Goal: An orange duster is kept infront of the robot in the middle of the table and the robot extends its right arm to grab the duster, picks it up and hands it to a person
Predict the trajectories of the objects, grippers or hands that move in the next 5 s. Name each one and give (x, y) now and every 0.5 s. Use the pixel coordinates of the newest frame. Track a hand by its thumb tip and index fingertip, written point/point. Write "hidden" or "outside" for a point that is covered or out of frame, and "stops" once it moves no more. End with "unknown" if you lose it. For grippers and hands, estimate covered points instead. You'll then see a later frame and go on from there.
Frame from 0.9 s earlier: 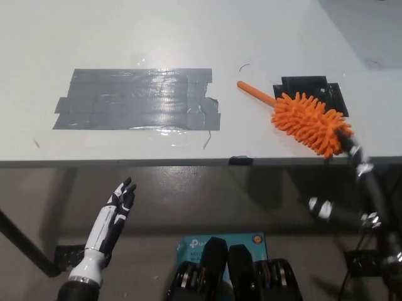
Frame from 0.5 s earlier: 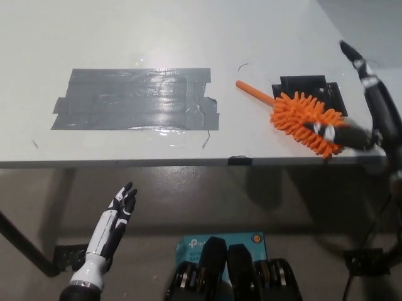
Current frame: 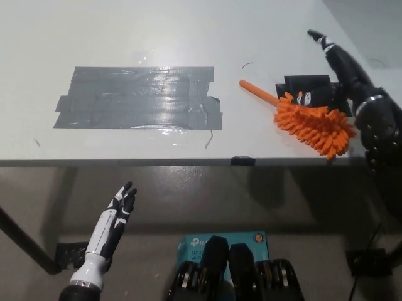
orange duster: (303, 119) (302, 119) (300, 114) (299, 107) (306, 107) (319, 110) (320, 105) (300, 95) (284, 86) (266, 74) (234, 43)
left robot hand: (122, 188)/(131, 182) (123, 186)/(131, 180) (124, 183)/(132, 177) (124, 179)/(133, 174) (124, 178)/(133, 172) (124, 179)/(133, 173) (124, 179)/(133, 172) (124, 178)/(133, 172) (124, 175)/(132, 170) (123, 169)/(131, 164) (124, 169)/(133, 164)
right robot hand: (290, 98)/(308, 31) (284, 123)/(303, 66) (284, 130)/(298, 84) (290, 119)/(300, 81) (297, 111)/(310, 84) (312, 97)/(329, 89) (320, 87)/(333, 88) (303, 78)/(314, 77) (288, 69)/(299, 69) (273, 59)/(278, 58) (267, 48)/(259, 49)
human hand: outside outside outside outside outside outside outside (267, 1)/(246, 34) (273, 37)/(260, 57) (251, 34)/(242, 45) (234, 9)/(224, 17)

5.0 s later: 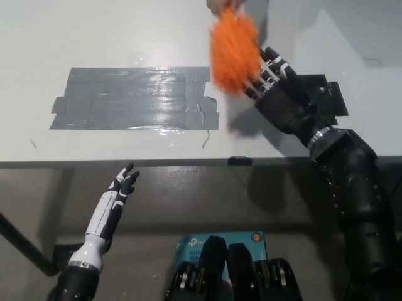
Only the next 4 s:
left robot hand: (124, 169)/(133, 164) (125, 169)/(133, 163) (125, 172)/(133, 166) (124, 180)/(133, 174) (124, 187)/(133, 181) (124, 189)/(133, 183) (125, 188)/(133, 182) stops
right robot hand: (267, 48)/(259, 49) (304, 75)/(288, 57) (337, 152)/(323, 132) (304, 204)/(312, 164) (283, 236)/(304, 182) (282, 238)/(303, 182) (281, 237)/(301, 181) (280, 238)/(299, 181) (280, 239)/(298, 182)

